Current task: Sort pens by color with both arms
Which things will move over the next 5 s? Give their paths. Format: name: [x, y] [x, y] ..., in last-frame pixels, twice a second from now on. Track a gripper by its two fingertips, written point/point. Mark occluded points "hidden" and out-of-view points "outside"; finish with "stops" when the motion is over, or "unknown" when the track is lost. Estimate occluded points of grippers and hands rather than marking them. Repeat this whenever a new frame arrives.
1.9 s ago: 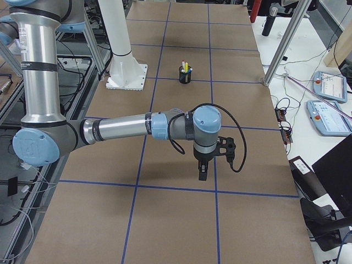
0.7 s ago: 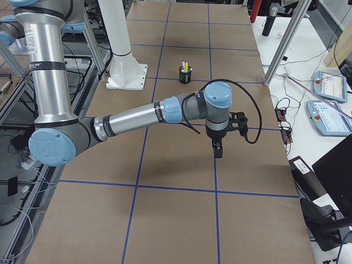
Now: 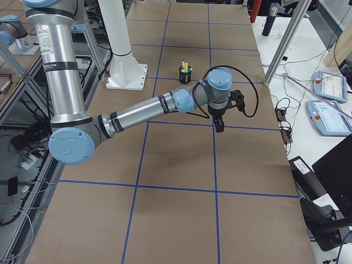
robot's left gripper: outside outside/[212, 0] outside/[212, 3] stops
robot's right gripper: [213, 114]/[218, 131] [211, 90]/[213, 105] [208, 71]/[207, 85] [202, 63]/[201, 74] [197, 60]/[197, 69] [193, 63]/[193, 70] [191, 67]/[191, 71] stops

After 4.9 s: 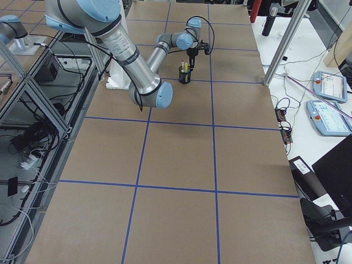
blue marker pen: [186, 74] [187, 69] [202, 70] [219, 72] [236, 73] [233, 83] [227, 94] [225, 98] stops
robot's left gripper: [216, 1]/[212, 4] [216, 1]/[212, 4] [216, 1]/[212, 4] [216, 1]/[212, 4] [216, 1]/[212, 4] [216, 1]/[212, 4] [216, 2]/[212, 5] [216, 2]/[212, 5] [216, 4]/[212, 8] [210, 18]/[209, 20] [198, 37]/[199, 40]
robot's right gripper: [191, 69]/[191, 71] [192, 64]/[192, 66] [205, 53]/[205, 55] [220, 53]/[221, 55] [235, 63]/[235, 65] [242, 76]/[242, 78] [236, 82]/[236, 85] [235, 78]/[233, 86] [233, 77]/[231, 87] [223, 81]/[222, 91] [213, 83]/[212, 93]

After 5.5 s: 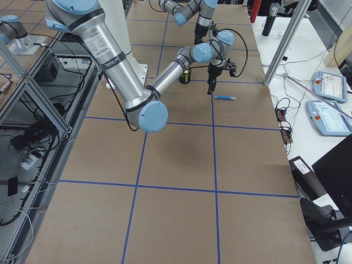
red and white marker: hidden hidden hidden hidden hidden hidden hidden hidden [182, 53] [190, 53] [200, 53]
robot's left gripper: [194, 49]/[195, 55] [194, 56]/[195, 60] [191, 58]/[191, 62] [186, 59]/[185, 63] [184, 60]/[183, 64] [184, 61]/[183, 65] [182, 63]/[182, 64] [181, 61]/[180, 62] [177, 50]/[176, 51] [181, 40]/[180, 41] [197, 43]/[197, 44]

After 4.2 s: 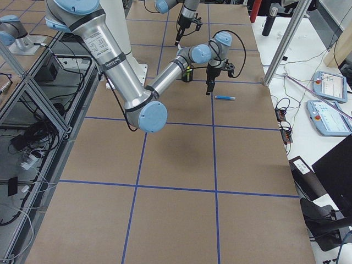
red and white marker: [182, 53] [193, 53] [204, 53] [215, 62] [226, 73] [232, 83] [229, 90] [228, 92] stops
robot's left gripper: [177, 45]/[176, 46] [186, 40]/[185, 41] [202, 45]/[202, 46] [218, 57]/[218, 58] [226, 70]/[226, 71] [225, 80]/[225, 82] [223, 85]/[223, 86] [222, 83]/[222, 87] [220, 77]/[220, 84] [213, 55]/[211, 62] [208, 32]/[205, 38]
robot's right gripper: [207, 85]/[208, 95] [208, 85]/[208, 95] [210, 89]/[211, 99] [211, 90]/[213, 101] [211, 91]/[213, 102] [211, 92]/[213, 102] [211, 91]/[213, 102] [211, 91]/[213, 102] [211, 90]/[213, 101] [211, 84]/[212, 96] [204, 74]/[203, 85]

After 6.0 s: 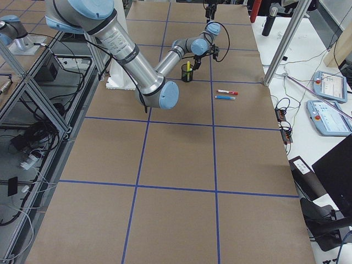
green highlighter pen: [188, 73] [188, 73] [188, 73] [188, 73] [191, 69] [196, 64] [201, 58] [211, 61] [220, 66] [229, 71] [233, 75]
robot's right gripper: [194, 60]/[194, 70] [193, 64]/[193, 73] [191, 67]/[192, 73] [191, 69]/[191, 71] [191, 66]/[191, 68] [194, 54]/[194, 57] [202, 51]/[202, 53] [215, 54]/[215, 56] [225, 59]/[224, 61] [227, 64]/[226, 65] [229, 70]/[228, 71]

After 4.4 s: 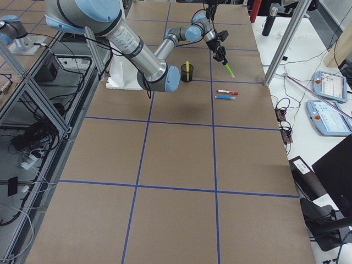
green highlighter pen: [229, 70] [232, 75] [226, 82] stops
robot's left gripper: [212, 21]/[208, 25] [212, 21]/[208, 25] [212, 21]/[208, 24] [212, 21]/[208, 24] [211, 21]/[208, 25] [205, 30]/[202, 34] [200, 44]/[197, 48] [194, 53]/[191, 56] [189, 58]/[187, 62] [187, 61]/[185, 64] [187, 62]/[185, 64]
robot's right gripper: [226, 63]/[225, 65] [229, 69]/[228, 71] [229, 70]/[228, 72] [231, 66]/[228, 73] [231, 66]/[228, 74] [223, 70]/[222, 79] [210, 74]/[210, 83] [207, 75]/[208, 85] [204, 75]/[205, 85] stops

